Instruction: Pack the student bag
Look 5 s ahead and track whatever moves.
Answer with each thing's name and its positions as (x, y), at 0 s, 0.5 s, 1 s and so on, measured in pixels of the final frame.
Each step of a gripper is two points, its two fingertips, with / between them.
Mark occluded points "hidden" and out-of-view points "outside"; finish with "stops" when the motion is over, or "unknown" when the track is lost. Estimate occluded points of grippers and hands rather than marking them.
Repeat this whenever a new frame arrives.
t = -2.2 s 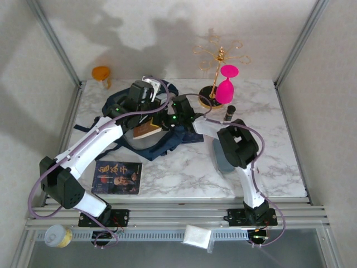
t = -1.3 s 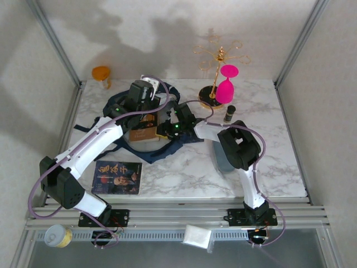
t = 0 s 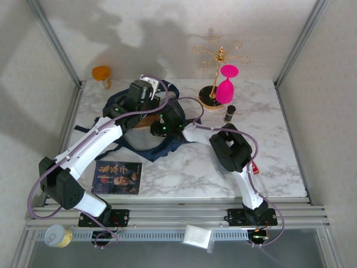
robot's left gripper: (151, 96)/(152, 96) (150, 96)/(151, 96) (154, 126)/(158, 126) (129, 134)/(144, 127) (111, 169)/(125, 154) (99, 173)/(104, 160) (99, 170)/(103, 161) (100, 169)/(103, 160) (100, 169)/(103, 161) (100, 169)/(103, 161) (99, 169)/(104, 158)
robot's right gripper: (152, 129)/(153, 130) (165, 129)/(167, 129) (186, 131)/(192, 132) (174, 142)/(183, 141) (147, 159)/(154, 157) (131, 164)/(140, 160) (127, 165)/(138, 160) (129, 168)/(139, 164) (131, 170)/(138, 166) (134, 169)/(136, 168) (131, 167)/(131, 167)

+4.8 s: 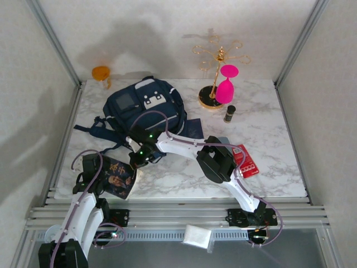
dark book with portrait cover: (114, 176) (119, 169) (122, 165) (122, 166) (121, 166) (120, 166) (120, 166) (119, 166) (118, 166) (118, 149) (130, 119)
robot's left gripper: (100, 169)/(104, 160) (100, 167)/(106, 154) (99, 171)/(107, 156) (105, 175)/(111, 166) (105, 175)/(110, 167) (104, 175)/(108, 167) (103, 175)/(108, 167) (103, 175)/(107, 167) (102, 176)/(108, 165) (82, 153)/(91, 133) (83, 125)/(93, 107)
robot's right gripper: (134, 168)/(134, 168) (134, 164)/(134, 164) (140, 161)/(140, 161) (139, 166)/(146, 164) (135, 168)/(140, 167) (133, 167)/(136, 166) (134, 167)/(139, 165) (133, 167)/(138, 165) (132, 166)/(132, 166) (116, 149)/(116, 149) (130, 106)/(130, 106)

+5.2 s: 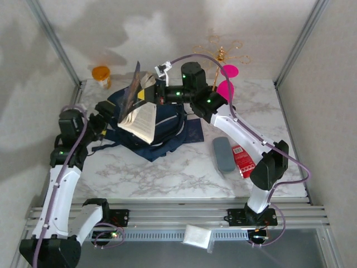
dark book with portrait cover: (138, 106) (143, 108) (149, 122) (150, 135) (150, 135) (158, 119) (165, 115) (168, 113) (191, 112) (207, 121) (209, 124)
robot's left gripper: (106, 123)/(112, 106) (135, 124)/(134, 109) (137, 133)/(136, 121) (141, 145)/(141, 136) (142, 141)/(142, 139) (149, 125)/(148, 123) (155, 118)/(155, 116) (157, 120)/(158, 118) (150, 114)/(160, 110) (168, 133)/(180, 137) (170, 132)/(175, 133)
robot's right gripper: (139, 97)/(139, 97) (152, 100)/(152, 100) (164, 127)/(164, 127) (166, 141)/(167, 142) (166, 139)/(174, 143) (168, 128)/(176, 137) (169, 126)/(176, 136) (178, 123)/(179, 125) (197, 121)/(198, 122) (215, 131)/(216, 133) (214, 132)/(216, 133)

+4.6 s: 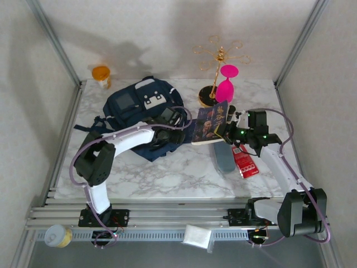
navy blue backpack: (144, 118) (144, 118) (143, 121) (143, 124) (143, 125) (144, 126) (144, 126) (139, 126) stops
dark book with portrait cover: (210, 124) (208, 124) (193, 128) (169, 131) (160, 127) (151, 123) (141, 119) hidden hidden hidden hidden
robot's left gripper: (168, 133)/(180, 137) (172, 131)/(173, 132) (166, 110)/(167, 110) (161, 104)/(162, 104) (160, 101)/(160, 101) (160, 101)/(160, 101) (151, 106)/(151, 106) (146, 122)/(147, 122) (174, 130)/(183, 128) (186, 134)/(189, 133) (183, 138)/(183, 138)
robot's right gripper: (215, 132)/(216, 133) (214, 132)/(216, 134) (202, 138)/(203, 139) (168, 136)/(170, 137) (158, 125)/(164, 129) (161, 140)/(166, 142) (154, 131)/(156, 131) (176, 134)/(183, 136) (196, 136)/(207, 140) (196, 129)/(204, 132) (193, 128)/(201, 132)

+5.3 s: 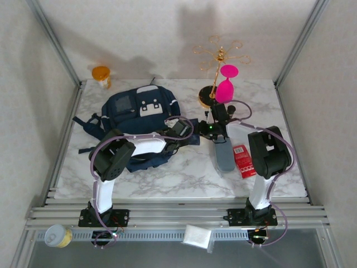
navy blue backpack: (137, 126) (137, 126) (131, 123) stops
blue book with yellow label: (184, 132) (184, 132) (183, 136) (180, 140) (180, 142) (180, 144) (180, 146) (181, 144) (179, 135) (173, 128) (175, 123)
robot's left gripper: (180, 139)/(180, 139) (180, 139)/(181, 139) (173, 138)/(173, 137) (163, 140)/(170, 137) (169, 150)/(176, 146) (169, 151)/(176, 148) (169, 151)/(175, 148) (168, 150)/(175, 147) (159, 143)/(171, 134) (169, 131)/(173, 125) (172, 125)/(172, 124)
robot's right gripper: (194, 132)/(199, 135) (195, 133)/(199, 134) (197, 138)/(197, 138) (191, 149)/(198, 150) (187, 134)/(199, 137) (187, 145)/(194, 147) (190, 146)/(195, 147) (193, 147)/(193, 147) (189, 135)/(189, 135) (185, 133)/(186, 133) (182, 128)/(189, 136)

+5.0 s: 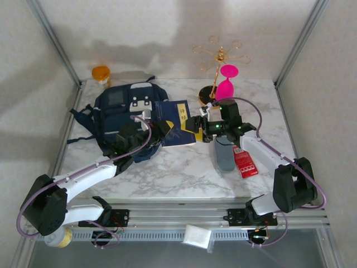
navy blue backpack: (129, 121) (129, 121) (129, 121) (132, 121) (140, 123) stops
blue book with yellow label: (175, 123) (180, 121) (189, 120) (192, 121) (208, 119) (214, 119) (214, 121) (214, 121) (214, 121) (212, 123) (206, 126)
robot's left gripper: (172, 125)/(172, 124) (173, 122)/(174, 122) (138, 132)/(150, 127) (155, 144)/(167, 140) (169, 138)/(181, 138) (174, 134)/(183, 136) (175, 134)/(185, 137) (176, 131)/(180, 132) (174, 131)/(181, 132) (173, 132)/(178, 132) (175, 133)/(176, 133)
robot's right gripper: (182, 128)/(189, 136) (185, 128)/(186, 129) (196, 127)/(196, 128) (198, 128)/(199, 129) (214, 126)/(214, 127) (220, 126)/(220, 127) (220, 128)/(220, 129) stops

